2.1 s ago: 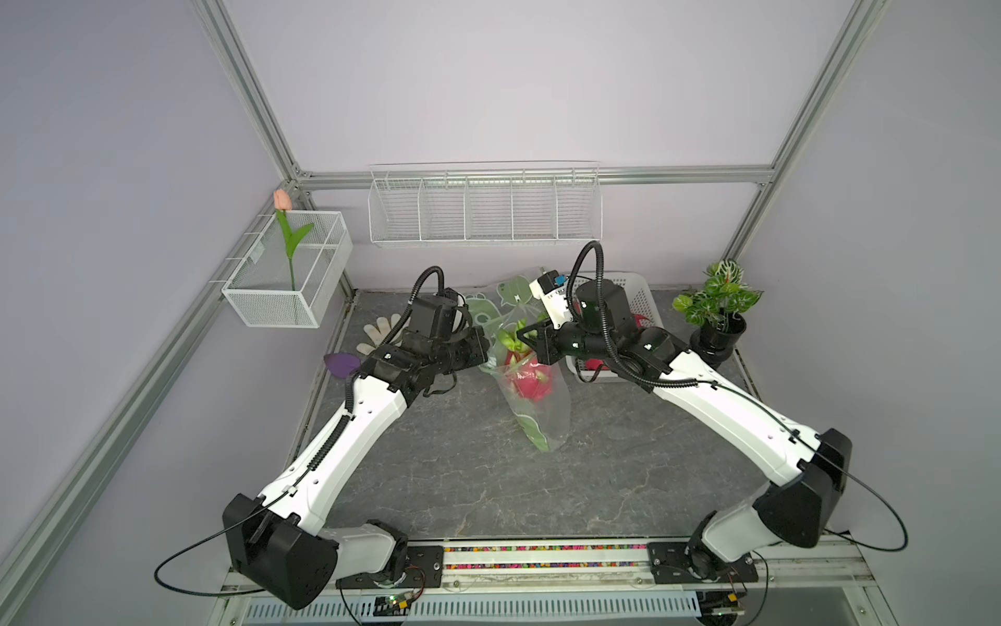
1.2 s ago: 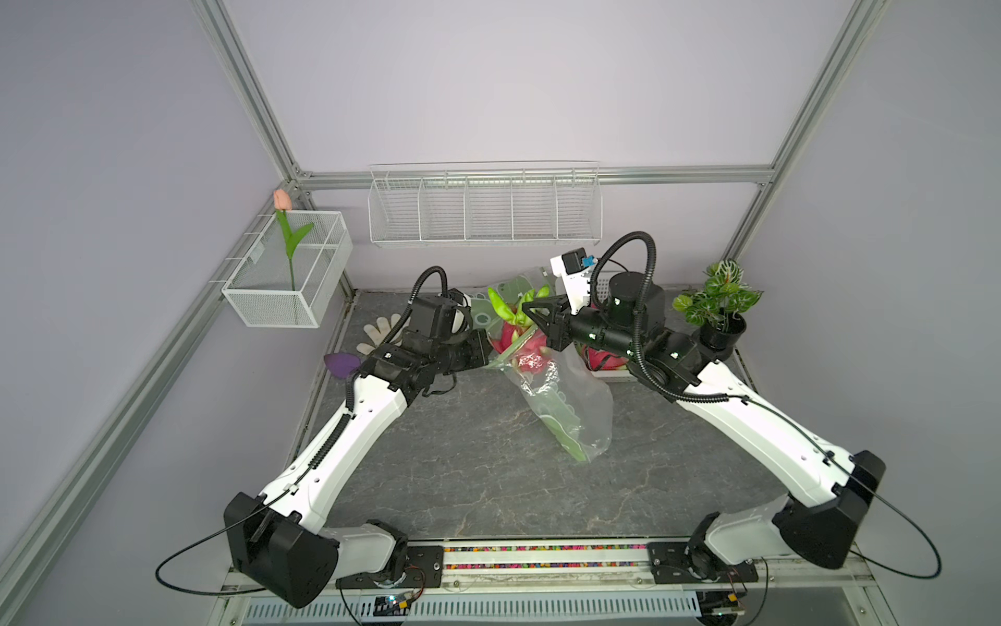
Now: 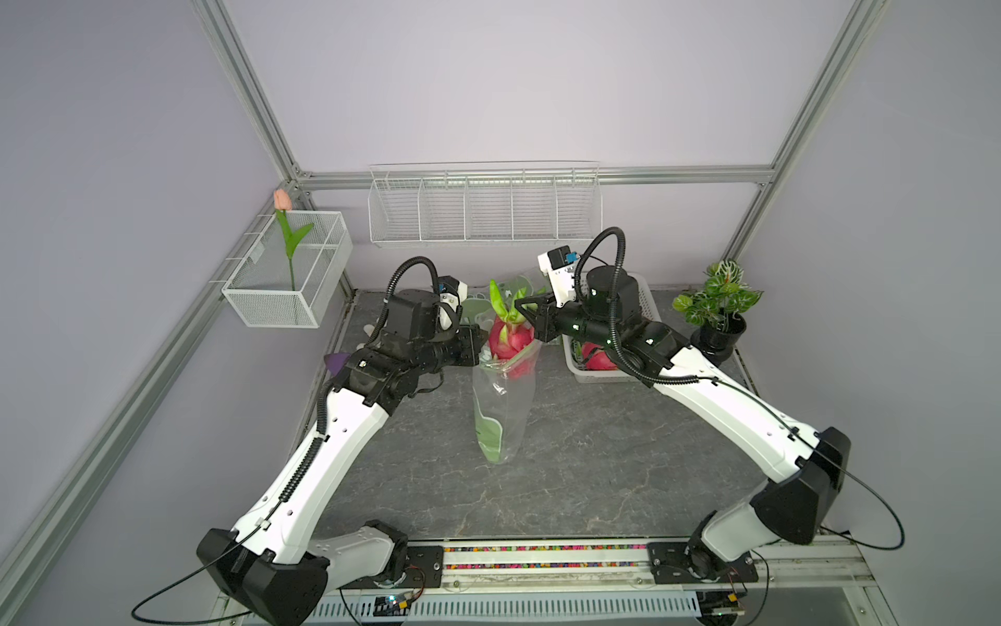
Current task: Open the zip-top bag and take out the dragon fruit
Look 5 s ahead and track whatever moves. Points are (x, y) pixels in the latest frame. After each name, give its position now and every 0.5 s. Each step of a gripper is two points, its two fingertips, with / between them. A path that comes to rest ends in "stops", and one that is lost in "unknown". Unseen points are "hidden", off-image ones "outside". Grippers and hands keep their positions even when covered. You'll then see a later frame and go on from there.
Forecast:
pink dragon fruit: (510, 336) (513, 326) (510, 319) (527, 283) (599, 263) (632, 259) (635, 261) (631, 273) (623, 280) stops
clear zip-top bag with green print: (504, 401) (518, 394) (521, 390) (505, 381) (502, 376) (502, 376) (502, 376) (502, 376) (502, 376) (500, 376) (494, 373)
robot's right gripper: (516, 302)/(517, 302) (511, 288)/(511, 288) (510, 277)/(511, 277) (539, 237)/(540, 237) (617, 217)/(618, 217) (661, 223)/(663, 223) (646, 213)/(647, 214) (637, 235)/(638, 235) (634, 242)/(635, 242) stops

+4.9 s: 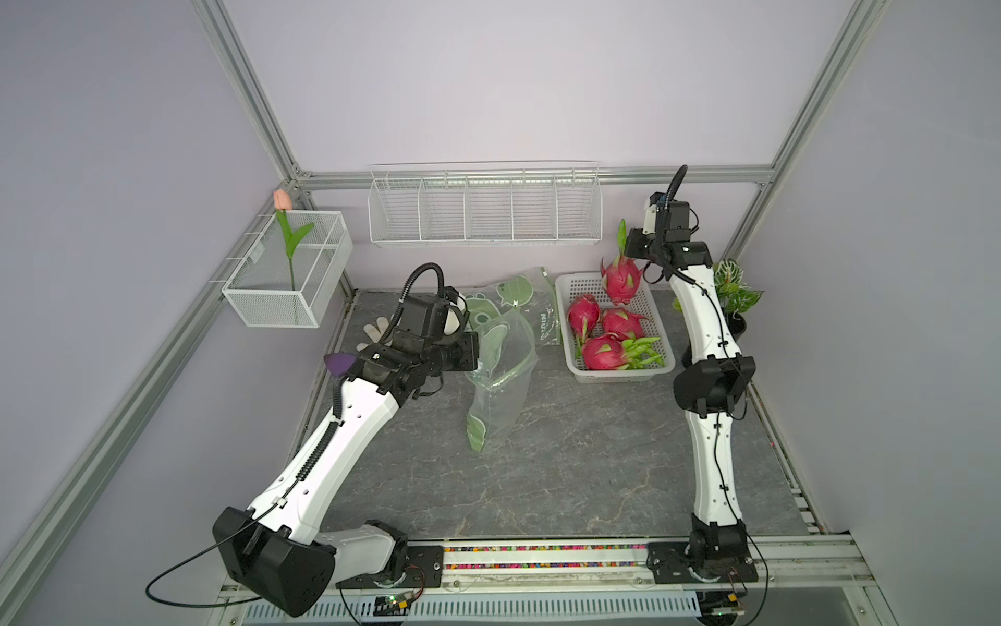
clear zip-top bag with green print: (500, 376) (469, 360) (437, 345) (405, 330) (411, 319) (416, 319) (429, 320) (434, 322) stops
robot's left gripper: (477, 346)/(477, 346) (471, 346)/(472, 345) (438, 309)/(439, 309) (394, 289)/(396, 289) (409, 273)/(410, 273) (454, 271)/(470, 276) (429, 279)/(446, 277) (454, 306)/(468, 301) (470, 325)/(481, 320) (462, 312)/(479, 306) (422, 330)/(444, 324)
robot's right gripper: (633, 240)/(634, 240) (621, 253)/(632, 255) (619, 246)/(643, 250) (621, 241)/(645, 246) (620, 261)/(645, 266) (639, 270)/(666, 276) (636, 290)/(661, 298) (629, 307)/(654, 314) (629, 313)/(654, 320) (633, 331)/(658, 336) (618, 380)/(644, 382)

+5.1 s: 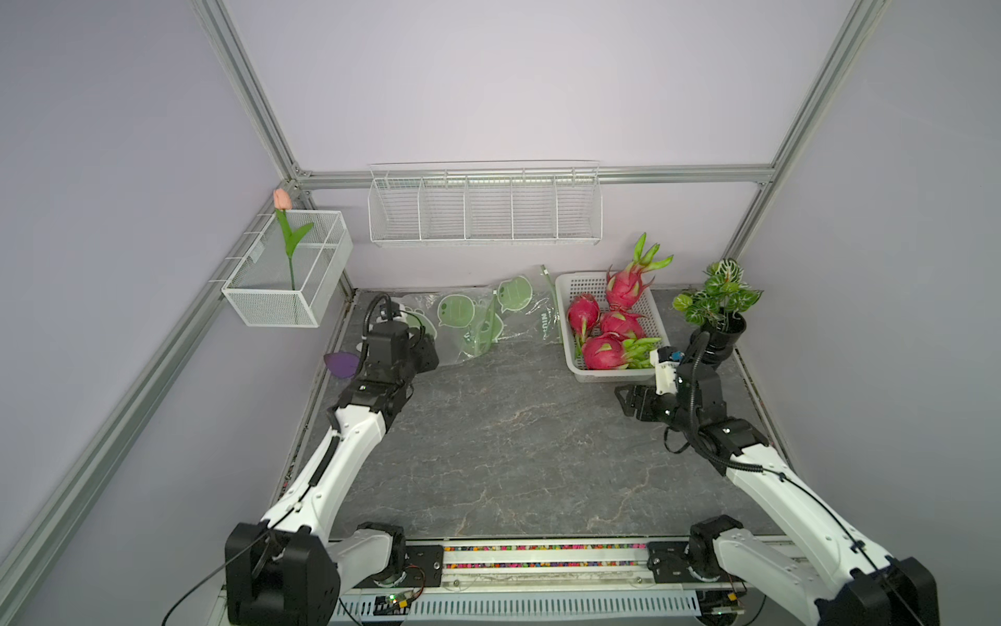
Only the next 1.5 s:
robot's left gripper: (409, 345)/(432, 339) (344, 395)/(379, 378) (360, 386)/(394, 372) (372, 380)/(409, 370)
robot's right gripper: (616, 390)/(643, 392) (647, 388)/(683, 389) (652, 385)/(687, 386) (646, 376)/(678, 374)

